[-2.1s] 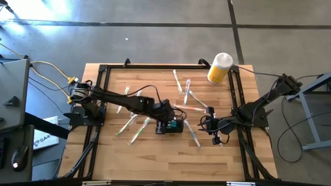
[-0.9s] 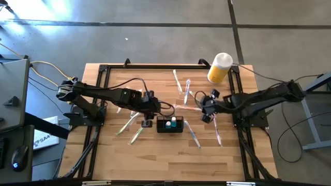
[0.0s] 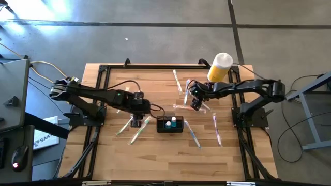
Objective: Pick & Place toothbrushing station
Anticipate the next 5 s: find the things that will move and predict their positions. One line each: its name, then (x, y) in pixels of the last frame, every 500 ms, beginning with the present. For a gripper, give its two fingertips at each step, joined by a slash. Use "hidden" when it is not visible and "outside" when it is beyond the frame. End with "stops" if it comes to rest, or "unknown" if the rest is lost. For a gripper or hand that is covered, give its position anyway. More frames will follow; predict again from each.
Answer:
wrapped pale blue toothbrush: (200, 101) (201, 101) (201, 101) (204, 100) (203, 100) (197, 104) (188, 111) (178, 118) (182, 118) (180, 116) (179, 116)
robot's left gripper: (145, 109)/(144, 114) (149, 112)/(149, 117) (154, 119)/(154, 124) (153, 119)/(153, 124) (154, 119)/(154, 124) (154, 118)/(154, 122) (154, 118)/(155, 122) (157, 117)/(156, 122) (159, 118)/(158, 123) (162, 115)/(161, 120) (164, 115)/(163, 120)
robot's right gripper: (193, 100)/(197, 95) (193, 99)/(197, 95) (194, 98)/(197, 95) (196, 97)/(196, 96) (197, 96)/(197, 96) (201, 102)/(201, 102) (185, 113)/(185, 113) (176, 119)/(176, 119) (182, 117)/(182, 116) (178, 117)/(178, 116) (177, 116)/(177, 115)

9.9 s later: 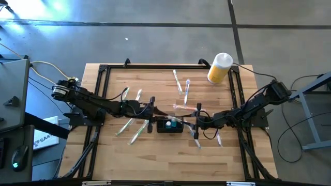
robot's left gripper: (168, 116)/(168, 118) (171, 117)/(171, 117) (178, 118)/(178, 118) (176, 116)/(176, 117) (176, 111)/(176, 117) (171, 108)/(171, 115) (144, 107)/(145, 113) (134, 114)/(136, 119) (129, 117)/(132, 122) (127, 118)/(131, 122) (126, 119)/(129, 123)
robot's right gripper: (180, 121)/(181, 117) (181, 121)/(181, 118) (181, 125)/(182, 121) (182, 125)/(182, 122) (182, 127)/(182, 124) (183, 128)/(183, 125) stops

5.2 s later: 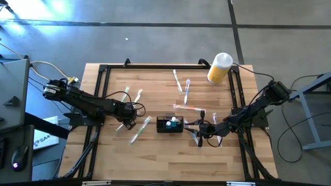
wrapped green toothbrush: (127, 121) (128, 121) (134, 117) (141, 109) (149, 106) (155, 110) (160, 114) (160, 115) (160, 116) (162, 117) (163, 117)
robot's left gripper: (126, 120)/(128, 122) (129, 121)/(129, 121) (134, 118)/(134, 118) (143, 110)/(144, 111) (151, 105)/(150, 105) (157, 111)/(157, 112) (162, 114)/(162, 114) (162, 115)/(161, 115) stops

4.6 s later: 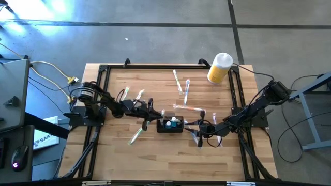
robot's left gripper: (163, 117)/(163, 117) (163, 117)/(163, 117) (164, 116)/(164, 118) (164, 116)/(164, 118) (164, 114)/(163, 120) (164, 112)/(163, 119) (163, 111)/(161, 118) (161, 115)/(159, 122) (159, 115)/(157, 123) (159, 115)/(157, 122) (158, 121)/(156, 128)
robot's right gripper: (184, 128)/(185, 125) (184, 128)/(185, 125) (184, 129)/(185, 126) (184, 129)/(185, 125) (184, 128)/(185, 125) (184, 128)/(185, 125) (199, 117)/(201, 114) (207, 118)/(208, 115) (207, 121)/(208, 118) (213, 118)/(214, 117) (216, 121)/(218, 119)

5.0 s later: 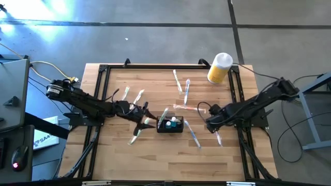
wrapped purple toothbrush: (217, 130) (217, 130) (217, 130) (217, 130) (218, 129) (219, 129) (215, 125) (205, 121) (195, 123) (186, 120) (183, 118)
robot's left gripper: (158, 121)/(156, 128) (156, 126)/(153, 133) (155, 128)/(152, 135) stops
robot's right gripper: (216, 121)/(218, 119) (216, 121)/(218, 119) (216, 124)/(219, 121) (211, 125)/(216, 121) (212, 124)/(217, 121) (215, 122)/(215, 122) (212, 122)/(212, 122) (200, 117)/(201, 117) (189, 120)/(189, 120) (183, 117)/(183, 117) (176, 114)/(176, 114)

